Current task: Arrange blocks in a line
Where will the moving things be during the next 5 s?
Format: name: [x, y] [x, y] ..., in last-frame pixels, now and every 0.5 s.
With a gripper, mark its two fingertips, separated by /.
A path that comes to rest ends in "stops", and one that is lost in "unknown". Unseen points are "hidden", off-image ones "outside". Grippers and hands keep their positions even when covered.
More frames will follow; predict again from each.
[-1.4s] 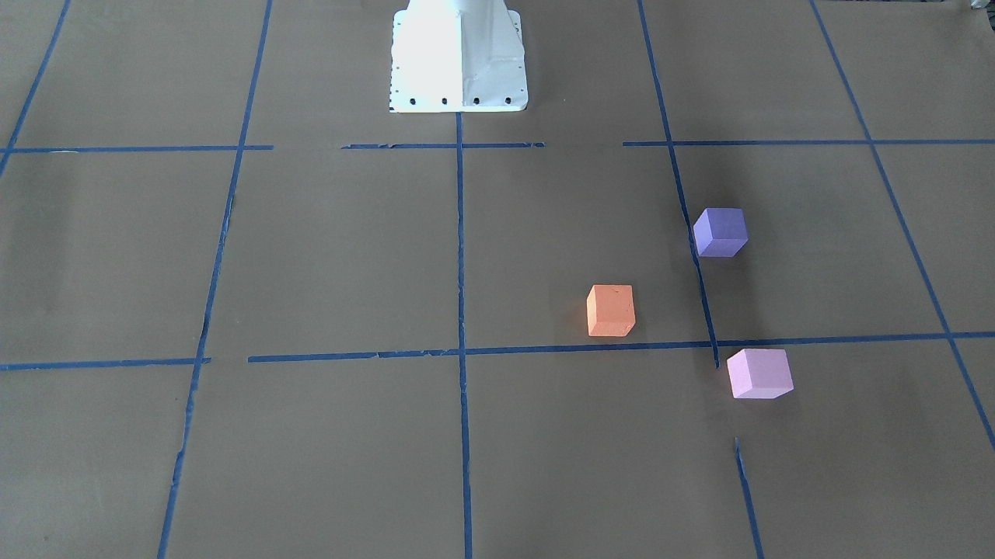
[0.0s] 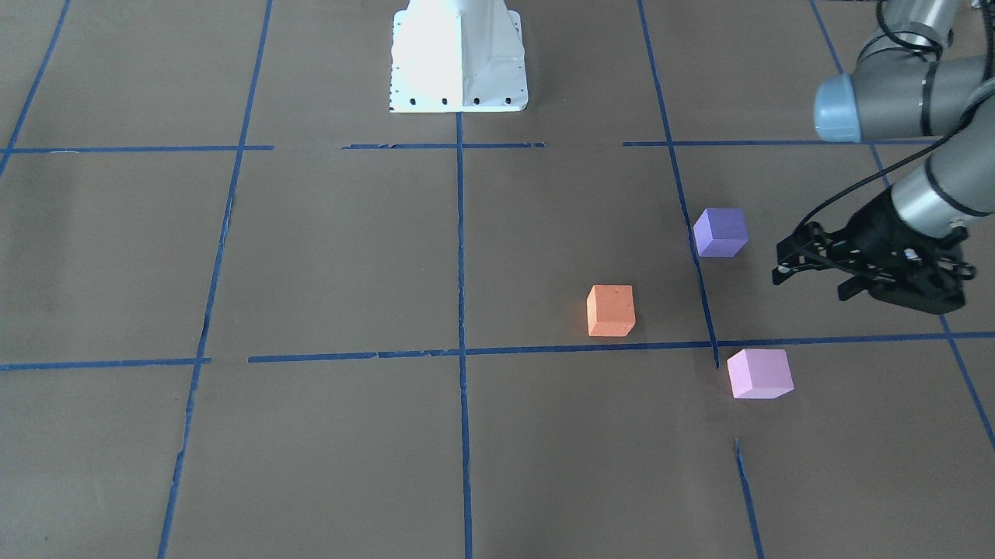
orange block: [611, 311] [611, 311] [610, 311] [608, 312] [646, 306] [691, 300] [735, 293] stops
robot's left gripper: [832, 295]/[771, 280] [676, 294]/[618, 291] [638, 308]/[584, 309] [624, 313]/[583, 315] [654, 304]/[621, 304] [736, 294]/[706, 296] [747, 294]/[714, 296] [807, 301]/[754, 304] [983, 282]/[920, 276] outside outside

